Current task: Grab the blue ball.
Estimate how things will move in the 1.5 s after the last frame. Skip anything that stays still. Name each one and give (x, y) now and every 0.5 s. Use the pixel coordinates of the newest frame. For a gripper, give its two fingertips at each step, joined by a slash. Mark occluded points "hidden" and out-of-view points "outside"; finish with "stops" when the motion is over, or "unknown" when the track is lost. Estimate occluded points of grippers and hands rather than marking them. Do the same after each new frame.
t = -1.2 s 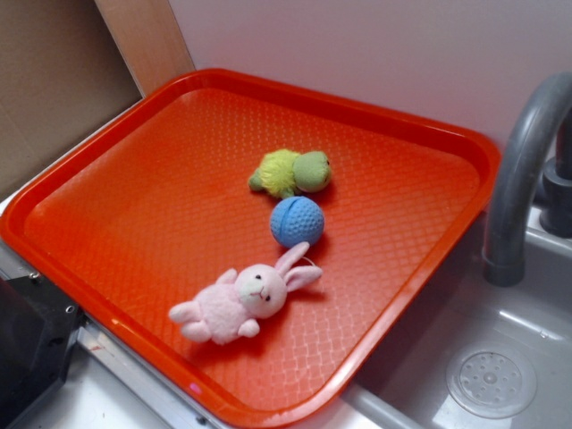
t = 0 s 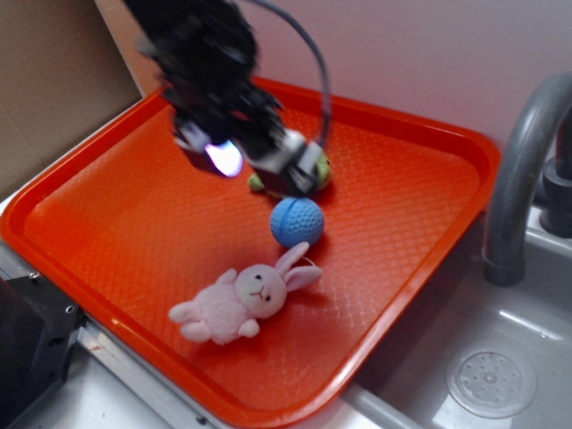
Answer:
blue ball: (297, 223) (291, 220) (265, 206) (122, 81)
robot's right gripper: (246, 172)/(303, 189) (318, 225)/(373, 249) (272, 183)/(305, 201) (113, 30)/(135, 34)

